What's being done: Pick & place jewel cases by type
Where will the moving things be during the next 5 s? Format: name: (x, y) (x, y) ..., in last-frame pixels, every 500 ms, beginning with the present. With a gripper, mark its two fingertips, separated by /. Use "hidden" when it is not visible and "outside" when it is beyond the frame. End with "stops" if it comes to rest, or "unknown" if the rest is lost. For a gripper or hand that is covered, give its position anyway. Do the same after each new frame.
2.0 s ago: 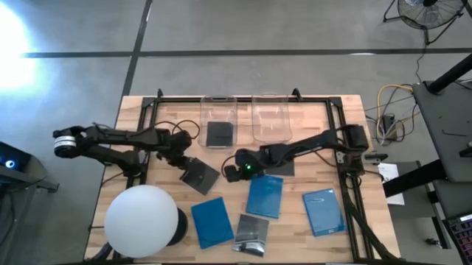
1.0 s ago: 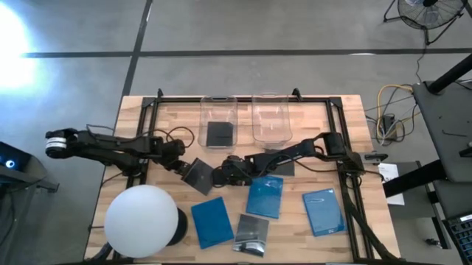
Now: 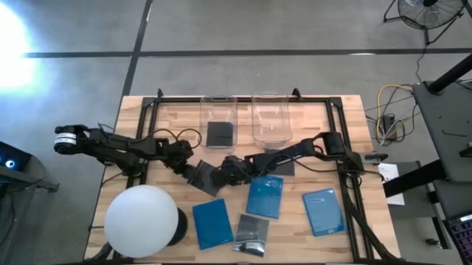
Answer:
black jewel case: (206, 178) (206, 179) (205, 179) (204, 180) (200, 178) (201, 181) (206, 182) (211, 180) (211, 180) (215, 176) (216, 174)
robot's left gripper: (192, 176)/(195, 178) (182, 179)/(185, 181) (184, 176)/(186, 178) (191, 178)/(194, 179) (187, 181)/(189, 182) (186, 184)/(188, 186) (188, 176)/(192, 176) (201, 164)/(204, 164) (193, 191)/(195, 192) (197, 175)/(200, 176) (201, 168)/(204, 169)
robot's right gripper: (214, 180)/(222, 180) (207, 176)/(214, 174) (216, 184)/(224, 184) (213, 185)/(221, 185) (209, 180)/(216, 178) (207, 179)/(214, 176) (215, 187)/(222, 184) (216, 184)/(223, 181) (221, 170)/(228, 167) (217, 184)/(223, 181) (223, 176)/(230, 171)

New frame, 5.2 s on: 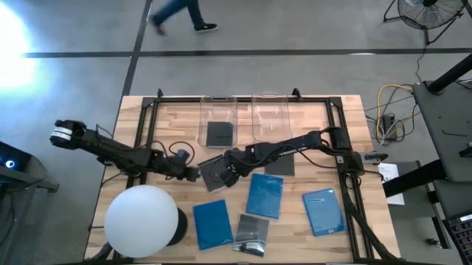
black jewel case: (215, 174) (205, 176) (209, 177) stops
robot's left gripper: (197, 175)/(200, 176) (194, 165)/(198, 166) (203, 175)/(205, 176) (189, 182)/(193, 184) (190, 167)/(193, 168) (189, 181)/(192, 181) (191, 181)/(195, 181) (191, 182)/(195, 183) (191, 183)/(194, 184) (192, 186)/(195, 187) (194, 189)/(197, 190)
robot's right gripper: (229, 177)/(237, 172) (216, 188)/(221, 184) (216, 174)/(222, 168) (221, 181)/(227, 176) (220, 190)/(226, 185) (222, 179)/(228, 175) (223, 183)/(229, 179) (218, 187)/(224, 184) (217, 185)/(222, 180) (222, 183)/(229, 180) (217, 186)/(223, 182)

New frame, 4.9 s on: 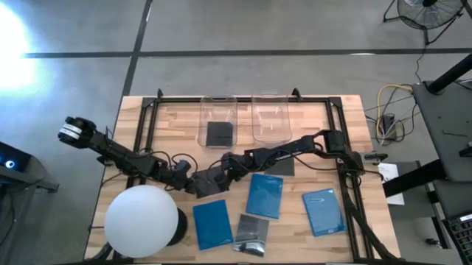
black jewel case: (211, 181) (206, 177) (208, 179) (208, 178) (209, 177) (221, 117) (219, 125) (219, 126) (221, 129) (224, 134) (227, 138)
robot's left gripper: (194, 188)/(197, 189) (191, 189)/(194, 191) (193, 188)/(195, 190) (193, 187)/(196, 189) (190, 192)/(192, 194) (188, 184)/(189, 186) (189, 179)/(191, 181) (190, 175)/(191, 177) (190, 175)/(191, 177) (190, 177)/(191, 179) (189, 179)/(190, 181)
robot's right gripper: (219, 186)/(225, 182) (209, 176)/(214, 172) (208, 183)/(214, 180) (212, 183)/(214, 182) (217, 179)/(218, 179) (228, 124)/(228, 124) (224, 125)/(225, 125) (225, 122)/(226, 122) (224, 134)/(228, 135) (230, 125)/(239, 119) (246, 162)/(251, 155)

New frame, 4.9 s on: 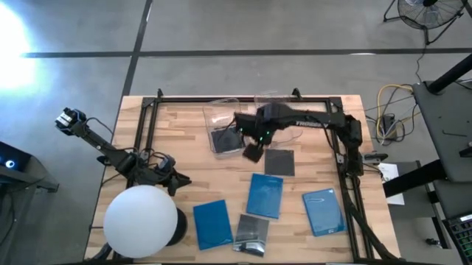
black jewel case: (227, 139) (224, 132) (218, 124) stops
black jewel case: (227, 141) (224, 133) (218, 125) stops
black jewel case: (280, 163) (280, 163) (280, 163) (280, 163) (280, 163) (280, 163) (278, 163) (269, 162) stops
blue disc case: (265, 196) (265, 196) (265, 196) (265, 196) (265, 196) (261, 195) (251, 192) (242, 184) (241, 182) (250, 174) (263, 148)
clear plastic bin: (225, 127) (221, 121) (218, 115) stops
clear plastic bin: (277, 119) (277, 119) (277, 119) (277, 119) (277, 119) (277, 119) (278, 119) (284, 121) stops
robot's left gripper: (189, 179)/(190, 181) (189, 179)/(190, 181) (189, 179)/(190, 181) (192, 185)/(193, 188) (217, 183)/(218, 185) (237, 188)/(238, 191) (235, 192)/(236, 195) (226, 193)/(227, 197) (226, 193)/(227, 196) (222, 187)/(223, 190) (214, 172)/(215, 175)
robot's right gripper: (256, 152)/(261, 143) (218, 154)/(224, 151) (239, 169)/(242, 163) (277, 203)/(282, 200) (276, 201)/(285, 202) (269, 199)/(279, 201) (255, 194)/(263, 195) (242, 183)/(248, 181) (236, 193)/(243, 191) (258, 187)/(258, 187) (296, 122)/(297, 122)

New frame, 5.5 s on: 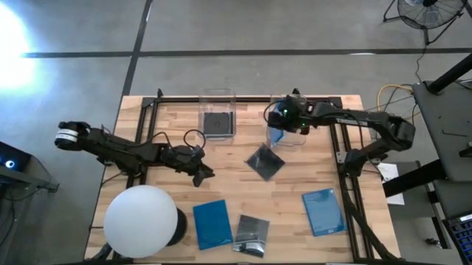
blue disc case: (213, 224) (213, 224) (213, 224) (217, 222) (209, 189) (206, 189) (202, 181) (210, 184) (268, 113) (283, 126) (283, 127)
robot's left gripper: (213, 171)/(214, 174) (213, 173)/(214, 176) (201, 211)/(200, 215) (206, 208)/(205, 212) (203, 171)/(205, 174) (187, 184)/(189, 186) (190, 188)/(192, 191) (195, 185)/(197, 187) (197, 186)/(198, 189) (199, 182)/(201, 185) (199, 183)/(201, 185)
robot's right gripper: (274, 128)/(279, 129) (291, 156)/(304, 151) (249, 208)/(257, 202) (229, 202)/(237, 197) (231, 194)/(241, 191) (216, 197)/(225, 194) (194, 184)/(201, 181) (211, 188)/(212, 187) (270, 118)/(270, 118) (286, 120)/(293, 120) (297, 166)/(307, 160)

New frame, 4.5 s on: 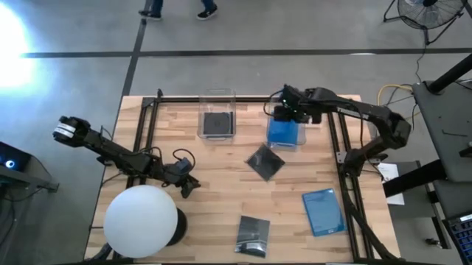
black jewel case: (265, 162) (265, 162) (265, 162) (265, 162) (264, 161) (257, 157) stops
light blue disc case: (324, 212) (324, 212) (324, 212) (324, 212) (310, 213) (278, 199) (278, 199) (276, 199) (269, 198) (267, 191) (266, 185)
robot's left gripper: (199, 182)/(201, 185) (199, 183)/(201, 185) (199, 182)/(201, 185) (198, 185)/(200, 188) (198, 185)/(200, 187) (199, 185)/(201, 187) (217, 184)/(218, 187) (245, 201)/(245, 206) (251, 198)/(251, 202) (247, 184)/(248, 189) (218, 161)/(220, 164)
robot's right gripper: (286, 120)/(293, 120) (297, 166)/(307, 160) (307, 217)/(316, 211) (284, 201)/(291, 196) (281, 206)/(288, 204) (254, 178)/(260, 174) (297, 193)/(305, 193) (292, 200)/(299, 199) (272, 196)/(277, 194) (269, 197)/(272, 196) (284, 135)/(284, 135)

